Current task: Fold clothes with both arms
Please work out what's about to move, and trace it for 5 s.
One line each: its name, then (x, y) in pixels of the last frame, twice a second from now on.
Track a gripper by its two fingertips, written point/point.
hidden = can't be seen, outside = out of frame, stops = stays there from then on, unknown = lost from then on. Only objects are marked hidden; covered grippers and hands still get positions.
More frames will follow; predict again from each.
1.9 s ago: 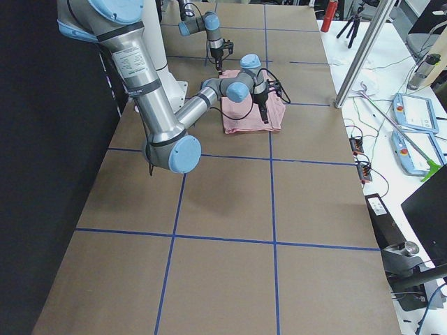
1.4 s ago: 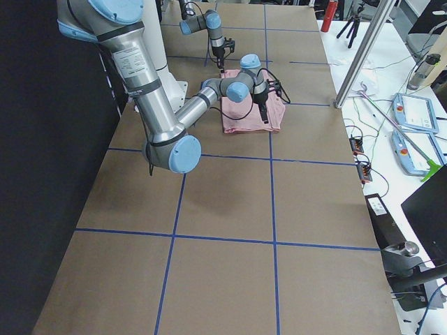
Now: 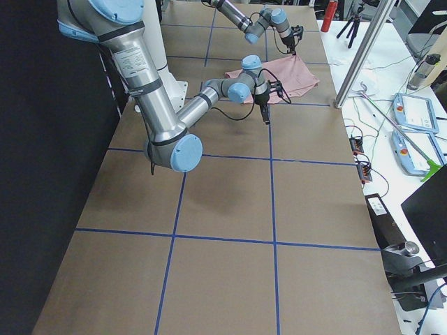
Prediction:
pink shirt: (277, 80) (277, 80) (277, 80) (277, 80) (277, 80) (277, 80) (277, 80) (271, 91) (258, 99) (254, 100) (254, 100)
robot's left gripper: (294, 56)/(294, 56) (295, 49)/(293, 55) (295, 45)/(292, 54) (295, 44)/(291, 54) (295, 43)/(291, 53) (294, 43)/(290, 53) (294, 43)/(290, 53) (294, 43)/(290, 53) (294, 43)/(291, 53) (294, 43)/(290, 52) (286, 45)/(283, 53)
robot's right gripper: (266, 112)/(268, 124) (270, 104)/(270, 115) (275, 91)/(273, 100) (270, 94)/(270, 100) (268, 99)/(268, 102) (267, 100)/(267, 102) (267, 101)/(267, 101) (254, 111)/(254, 111) (231, 116)/(231, 116) (226, 115)/(226, 116) (221, 108)/(221, 118)

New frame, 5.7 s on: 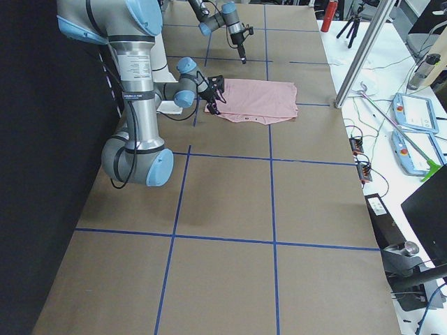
robot's left gripper: (245, 62)/(244, 65) (226, 72)/(227, 73) (219, 76)/(221, 79) (216, 79)/(218, 81) (213, 80)/(215, 82) stops
robot's right gripper: (219, 100)/(219, 114) (219, 101)/(219, 114) (220, 101)/(219, 115) (220, 101)/(219, 115) (220, 101)/(219, 115) (220, 101)/(219, 115) (219, 102)/(219, 115) (218, 102)/(217, 115) (216, 99)/(212, 110) stops

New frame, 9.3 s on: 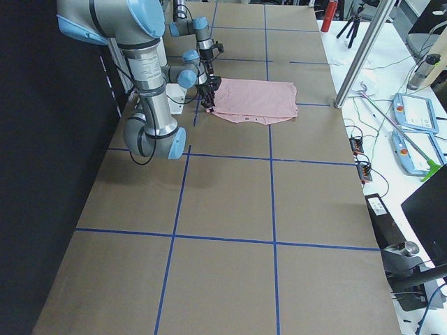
pink shirt: (254, 100) (252, 101) (245, 100) (238, 100) (233, 99) (236, 99) (238, 100) (241, 100) stops
robot's left gripper: (213, 81)/(213, 81) (213, 81)/(213, 81) (210, 75)/(210, 75) (201, 52)/(201, 52) (206, 52)/(206, 53) (226, 57)/(226, 57) (244, 67)/(244, 67) (250, 74)/(250, 74) (250, 75)/(250, 75) (261, 67)/(261, 70) (263, 59)/(262, 66)
robot's right gripper: (214, 108)/(212, 112) (213, 109)/(213, 110) (214, 101)/(213, 102) (205, 87)/(204, 87) (207, 88)/(206, 88) (229, 94)/(229, 94) (242, 99)/(242, 100) (249, 103)/(249, 104) (252, 105)/(252, 105) (266, 105)/(265, 110) (271, 99)/(271, 109)

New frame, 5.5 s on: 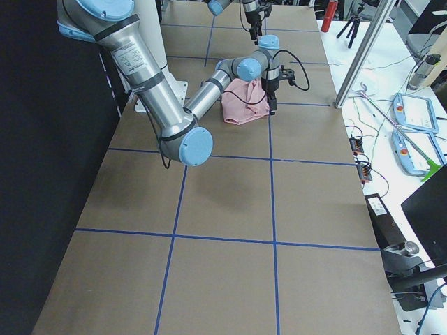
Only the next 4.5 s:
reacher stick with green handle: (401, 132) (401, 132) (401, 132) (401, 132) (401, 132) (401, 132) (407, 125) (411, 121) stops
robot's left gripper: (261, 38)/(257, 46) (266, 6)/(259, 15) outside outside outside outside stops
robot's right gripper: (269, 103)/(272, 115) (264, 131)/(271, 145) (242, 180)/(247, 200) (216, 204)/(214, 228) (210, 211)/(207, 236) stops

